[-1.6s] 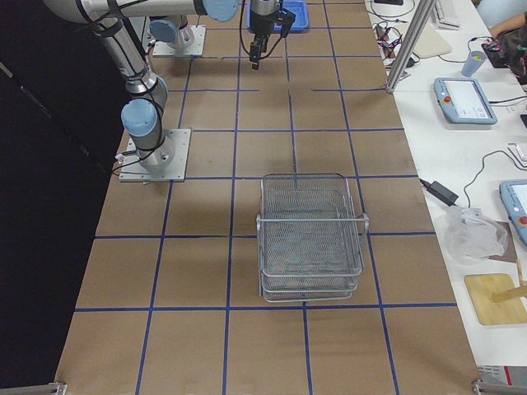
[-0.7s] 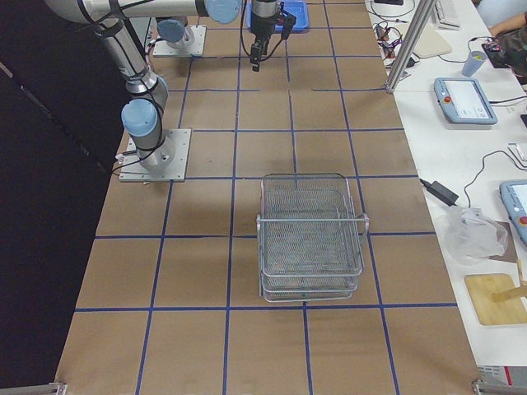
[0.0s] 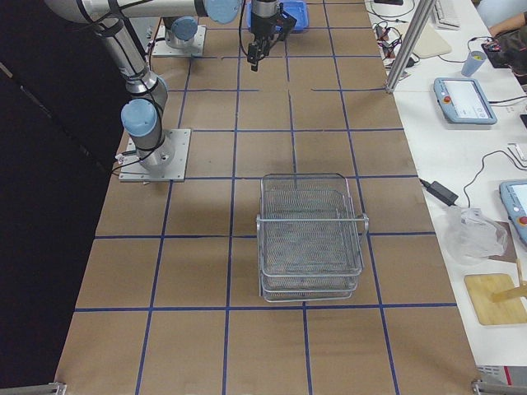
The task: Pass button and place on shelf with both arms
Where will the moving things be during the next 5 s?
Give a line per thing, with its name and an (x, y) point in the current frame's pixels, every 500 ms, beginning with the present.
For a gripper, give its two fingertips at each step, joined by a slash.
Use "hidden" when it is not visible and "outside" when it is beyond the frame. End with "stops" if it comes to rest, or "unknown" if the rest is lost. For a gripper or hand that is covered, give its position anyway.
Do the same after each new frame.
robot's left gripper: outside outside outside (293, 2)/(278, 1) (291, 10)/(276, 8) (289, 14)/(274, 13) (287, 17)/(273, 15) (283, 18)/(277, 18) (287, 14)/(281, 13) (293, 11)/(286, 10) (296, 16)/(288, 15)
robot's right gripper: (267, 56)/(254, 70) (270, 57)/(249, 65) (274, 58)/(250, 62) (279, 64)/(255, 65) (281, 67)/(257, 67) (277, 65)/(252, 64) (271, 63)/(246, 62) (270, 63)/(245, 61) (271, 61)/(246, 60) (276, 62)/(251, 61) (291, 66)/(266, 66)

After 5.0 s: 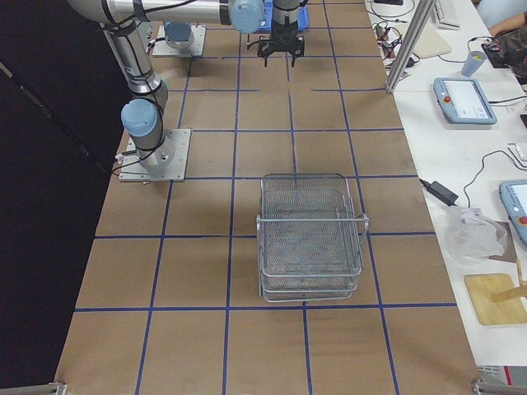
robot's left gripper: (296, 17)/(288, 15) (293, 21)/(284, 19) (295, 31)/(285, 30) (295, 31)/(285, 30) (295, 30)/(286, 29) stops
robot's right gripper: (292, 66)/(267, 66) (296, 61)/(271, 61) (297, 55)/(272, 56) (297, 51)/(272, 51) (302, 43)/(277, 44) (307, 34)/(283, 34) (305, 32)/(281, 32) (302, 34)/(278, 33) (297, 35)/(282, 35) (295, 35)/(285, 35) (295, 35)/(286, 35)

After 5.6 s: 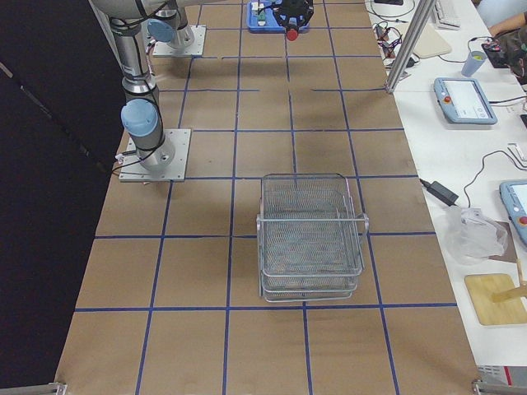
red push button: (291, 32) (295, 35) (299, 51) (303, 68) (307, 87) (306, 121) (306, 152) (308, 178) (309, 195) (306, 196) (303, 197)
robot's left gripper: (303, 26)/(280, 24) (304, 25)/(282, 22) (301, 17)/(281, 16) outside outside outside stops
robot's right gripper: (296, 36)/(288, 36) (299, 39)/(290, 39) (303, 46)/(294, 46) (308, 66)/(299, 67) (311, 97)/(302, 99) (308, 126)/(298, 129) (308, 155)/(299, 159) (314, 180)/(306, 185) (311, 190)/(299, 199) (314, 180)/(292, 195) (312, 132)/(295, 147)

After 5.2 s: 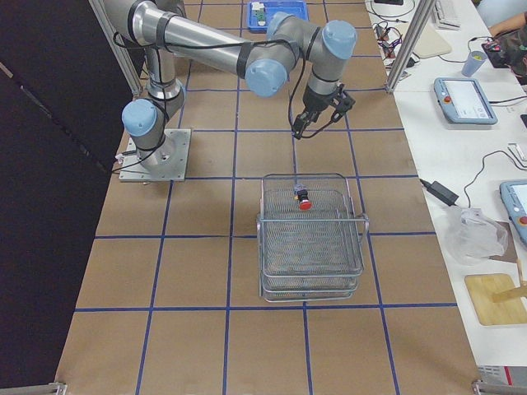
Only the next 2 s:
robot's right gripper: (312, 108)/(298, 124) (288, 59)/(282, 75) (272, 50)/(269, 66) (265, 51)/(263, 67) (263, 54)/(262, 70)

